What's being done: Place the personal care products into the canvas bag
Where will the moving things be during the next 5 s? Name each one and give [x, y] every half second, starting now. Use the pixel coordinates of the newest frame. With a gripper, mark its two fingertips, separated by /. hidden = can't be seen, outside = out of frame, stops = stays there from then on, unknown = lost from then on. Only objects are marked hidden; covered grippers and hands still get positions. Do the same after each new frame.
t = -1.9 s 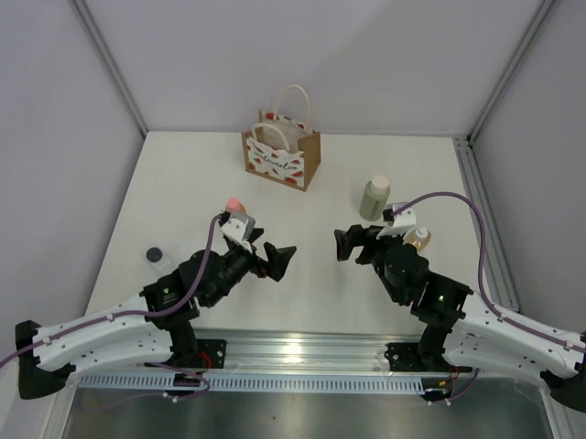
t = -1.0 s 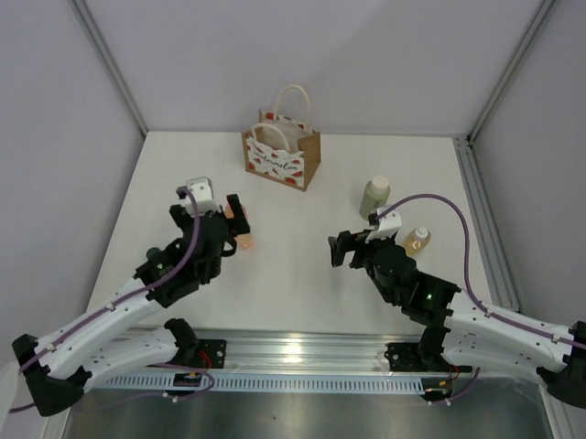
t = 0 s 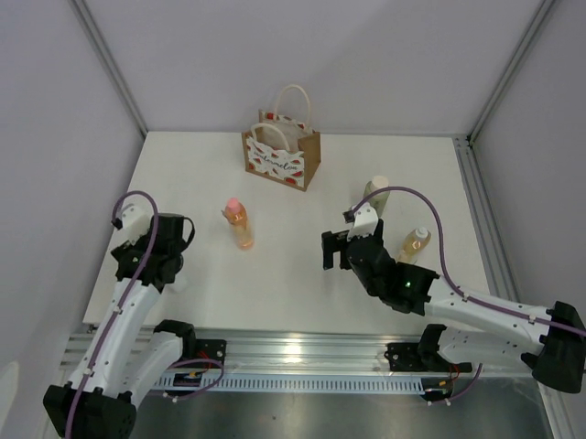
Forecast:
clear bottle with dark cap: [168, 271] hidden hidden hidden hidden [299, 170] [297, 123] [266, 105] [265, 118] [265, 127] [269, 131]
robot's left gripper: [138, 267]/[166, 244] [152, 273]/[170, 257] [161, 266]/[174, 256] [207, 270]/[223, 267] [250, 275]/[266, 280] [278, 191]/[295, 195] [293, 94]/[310, 97] [249, 78]/[265, 77] [253, 100]/[267, 100] [259, 103]/[273, 104] [266, 108]/[279, 110]
robot's right gripper: [324, 243]/[357, 234] [326, 241]/[359, 233] [326, 240]/[360, 233] [326, 241]/[359, 233] [330, 238]/[364, 232] [349, 229]/[383, 227] [347, 230]/[380, 228] [345, 232]/[379, 229] [342, 234]/[375, 230] stops

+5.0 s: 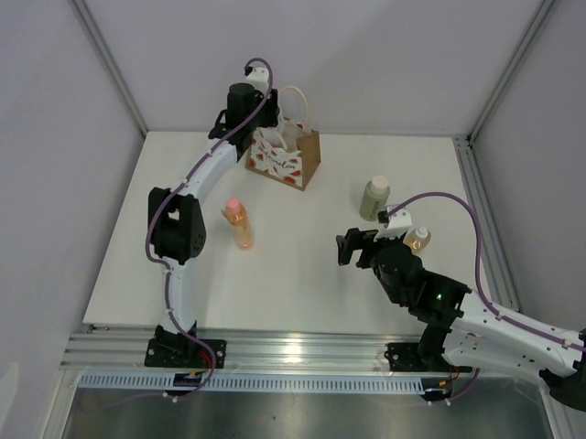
robot's left gripper: [266, 108]/[279, 110] [265, 110]/[279, 112] [260, 116]/[273, 118] [256, 124]/[269, 127] [256, 128]/[269, 131] [248, 108]/[270, 111] [214, 110]/[246, 106] [211, 212]/[243, 207] [222, 219]/[252, 213] stops

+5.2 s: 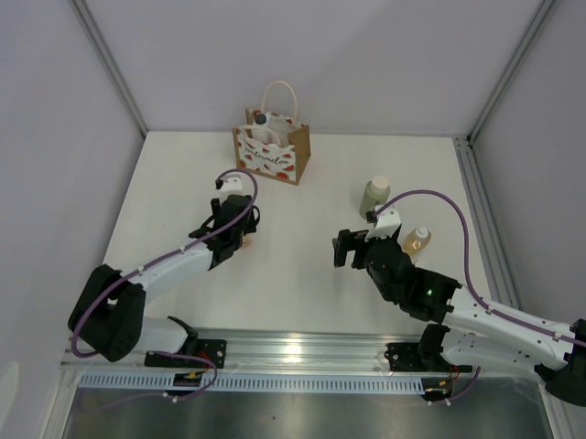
orange bottle with pink cap: [239, 223] [248, 226] [262, 205] [271, 190] [286, 156] hidden [272, 123] hidden [269, 137] stops
robot's left gripper: [230, 218]/[248, 217] [240, 219]/[258, 221] [255, 188]/[273, 191] [263, 188]/[280, 193] [285, 129]/[303, 134] [287, 84]/[305, 87] [268, 90]/[284, 91] [268, 109]/[283, 110] [266, 105]/[272, 105] [247, 81]/[279, 84] [259, 172]/[289, 175]

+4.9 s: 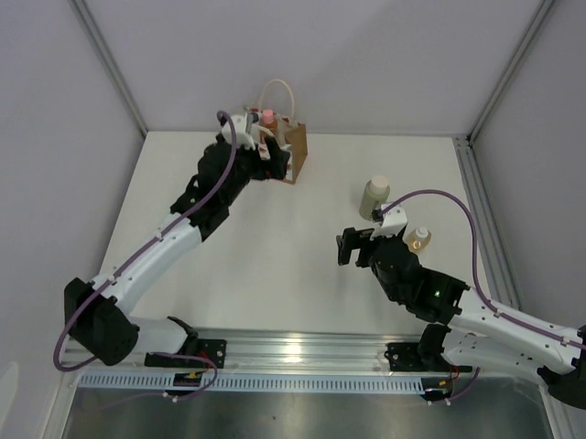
amber bottle with white cap: [411, 250] [411, 250] [411, 250] [394, 246] [346, 244] [318, 233] [318, 233] [318, 233] [318, 233] [300, 200] [287, 150]
robot's left gripper: [258, 150]/[289, 152] [283, 241]/[310, 254] [261, 235]/[290, 246] [254, 232]/[283, 240] [249, 230]/[280, 237] [248, 231]/[278, 237] [287, 226]/[317, 236] [311, 227]/[337, 236] [318, 220]/[334, 225] [299, 200]/[315, 204] [279, 128]/[297, 130]
robot's right gripper: [339, 236]/[373, 230] [412, 205]/[449, 221] [411, 231]/[441, 246] [392, 232]/[410, 237] [329, 228]/[347, 229] [298, 198]/[328, 200] [352, 173]/[385, 177] [345, 222]/[374, 221] [348, 221]/[376, 219] [351, 222]/[378, 220] [355, 222]/[382, 219]

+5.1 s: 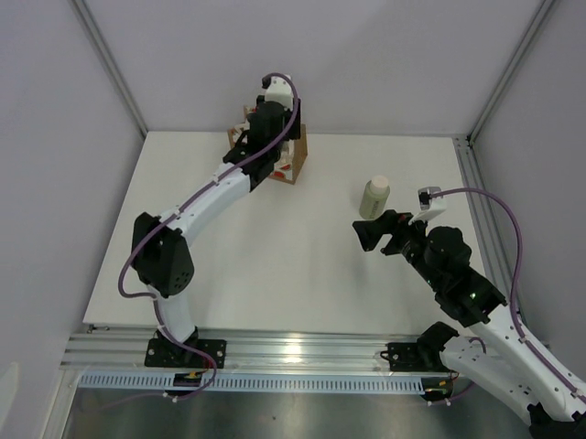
amber bottle with white cap: [285, 138] [280, 121] [282, 124] [281, 126] [279, 127] [277, 129] hidden hidden hidden [277, 147] [277, 147]
robot's left gripper: [277, 114]/[295, 115] [269, 87]/[286, 88] [274, 93]/[290, 94] [266, 92]/[282, 94] [266, 92]/[282, 94] [267, 92]/[283, 94] [275, 107]/[290, 112] [275, 119]/[290, 123] [264, 118]/[285, 122] [255, 104]/[282, 105] [281, 194]/[309, 201]
robot's right gripper: [355, 222]/[382, 220] [356, 222]/[383, 220] [358, 222]/[384, 220] [359, 222]/[386, 220] [360, 222]/[386, 220] [358, 224]/[384, 221] [357, 225]/[383, 222] [356, 227]/[381, 223] [356, 227]/[380, 223] [356, 225]/[382, 222] [364, 195]/[397, 198]

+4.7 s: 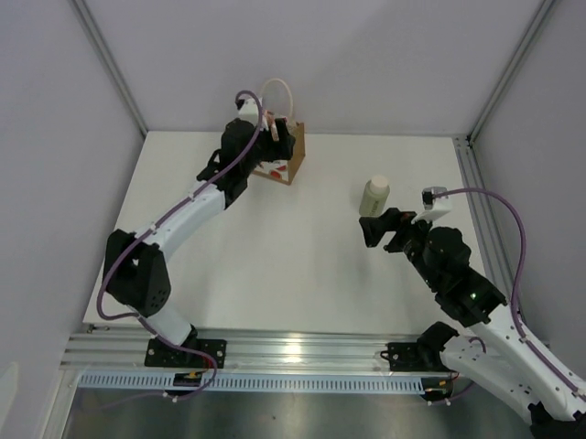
green bottle with cream cap: [375, 198] [375, 198] [375, 198] [367, 199] [343, 206] [336, 208] [336, 208] [336, 208] [339, 208] [317, 226] [291, 247]
robot's left gripper: [268, 139]/[295, 140] [291, 232]/[318, 246] [280, 249]/[307, 262] [267, 239]/[294, 251] [264, 236]/[293, 248] [277, 227]/[306, 238] [321, 196]/[350, 208] [322, 204]/[349, 216] [332, 198]/[355, 208] [320, 208]/[340, 216] [283, 232]/[304, 242]
robot's right gripper: [361, 218]/[390, 217] [366, 194]/[398, 198] [367, 196]/[397, 199] [360, 193]/[383, 192] [321, 205]/[348, 199] [364, 163]/[395, 168] [371, 197]/[398, 200] [367, 212]/[391, 214] [364, 214]/[388, 214] stops

